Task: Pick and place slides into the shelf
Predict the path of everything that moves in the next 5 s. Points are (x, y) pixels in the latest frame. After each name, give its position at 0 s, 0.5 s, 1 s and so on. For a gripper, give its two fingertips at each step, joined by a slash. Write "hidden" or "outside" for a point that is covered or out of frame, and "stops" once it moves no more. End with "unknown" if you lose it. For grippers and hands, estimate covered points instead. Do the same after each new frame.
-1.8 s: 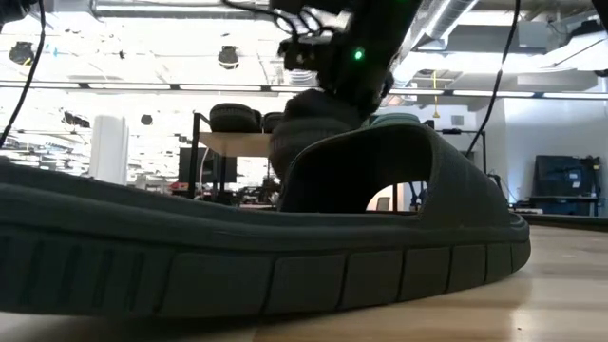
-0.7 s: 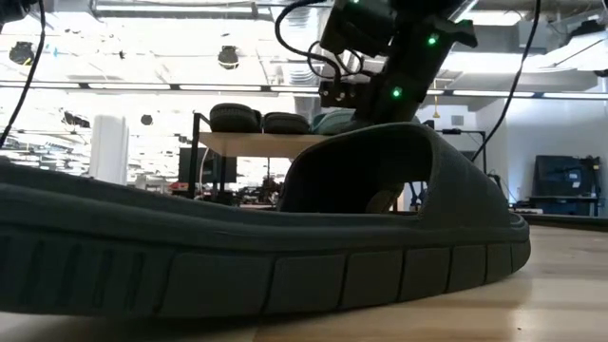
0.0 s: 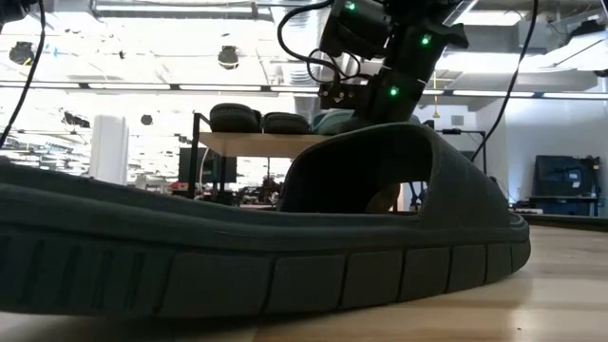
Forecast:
dark gray slide sandal: (359, 182) (354, 179) (372, 204) stops
robot's right gripper: (348, 189)/(349, 187) (345, 183)/(348, 181) (344, 183)/(351, 178) (344, 157)/(349, 157) (369, 130)/(367, 134) (382, 131)/(381, 131) (395, 178)/(395, 178) (381, 179)/(381, 179) (390, 196)/(390, 196) (378, 192)/(378, 192) (383, 193)/(383, 193)

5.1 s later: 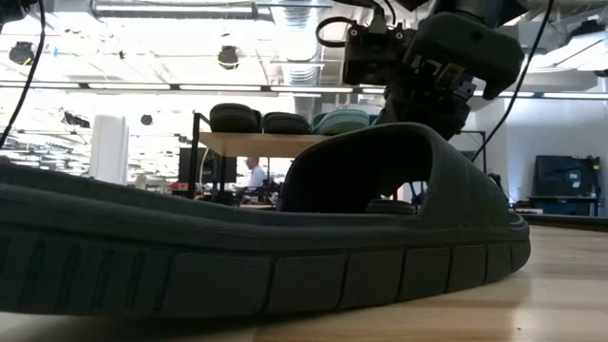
dark gray slide sandal: (373, 208) (373, 208) (364, 207) (347, 206) hidden hidden hidden hidden hidden hidden hidden
robot's right gripper: (381, 193)/(381, 193) (373, 216)/(373, 216) (354, 212)/(354, 212) (332, 206)/(332, 206) (322, 203)/(322, 203) (332, 210)/(332, 210) (323, 204)/(323, 204) (317, 195)/(317, 195) (352, 207)/(352, 207) (342, 204)/(342, 204) (333, 200)/(333, 200)

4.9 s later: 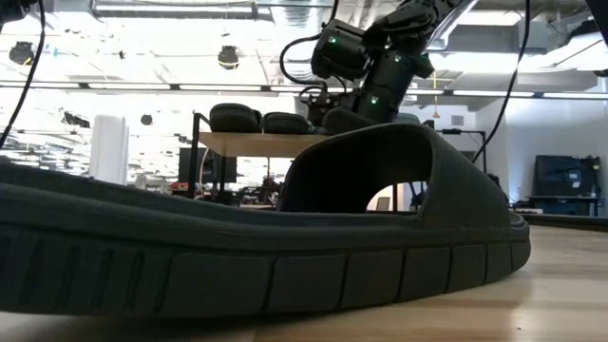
robot's right gripper: (330, 198)/(330, 198) (341, 205)/(341, 205) (341, 226)/(341, 226) (337, 223)/(337, 223) (330, 219)/(330, 219) (324, 216)/(324, 216) (321, 213)/(321, 213) (315, 212)/(315, 212) (301, 172)/(302, 174) outside outside

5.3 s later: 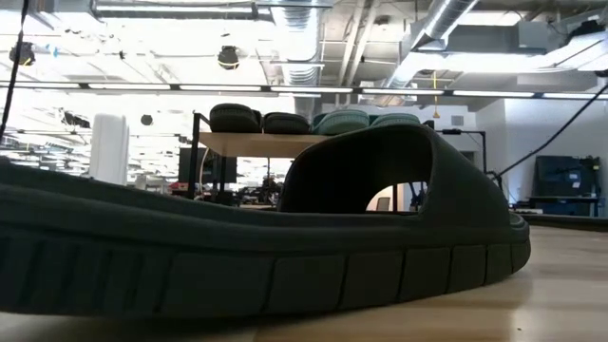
dark gray slide sandal: (261, 233) (261, 233) (261, 233) (267, 230) (288, 170) (294, 127) (254, 157) (270, 192) (281, 200) (283, 205) (282, 207)
robot's left gripper: outside (334, 27)/(319, 7) (382, 117)/(369, 127) (393, 141)/(384, 156) (394, 122)/(394, 122) (334, 123)/(334, 123) (273, 140)/(273, 140) (279, 175)/(279, 175) (284, 180)/(284, 180) (280, 188)/(280, 189) (279, 194)/(279, 198)

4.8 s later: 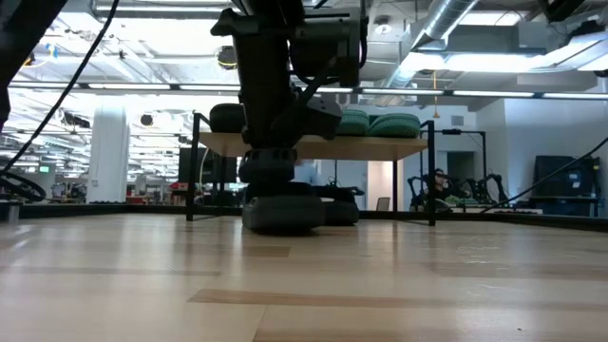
dark gray slide sandal: (282, 207) (281, 208) (278, 207) (274, 206) (272, 204) (275, 197) (278, 193) (281, 195) (280, 203) stops
robot's left gripper: (277, 192)/(277, 193) (278, 192)/(277, 199) (275, 183)/(274, 193) (283, 185)/(283, 193) (275, 173)/(275, 179) (276, 175)/(276, 175) (274, 171)/(274, 171) (280, 171)/(280, 171) (278, 177)/(278, 180) (277, 179)/(278, 186) (281, 178)/(282, 185)

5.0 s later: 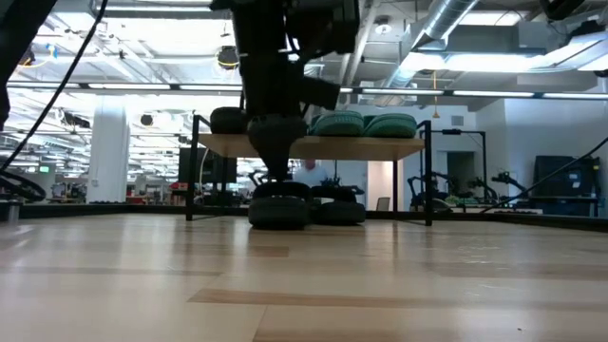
robot's left gripper: (281, 178)/(282, 185) (290, 173)/(291, 178) (286, 182)/(286, 182) (283, 187)/(283, 187) (264, 216)/(264, 216) (277, 215)/(277, 215) (276, 218)/(276, 218) (280, 215)/(280, 215) (280, 215)/(280, 215) (282, 215)/(282, 215) (278, 113)/(278, 113)

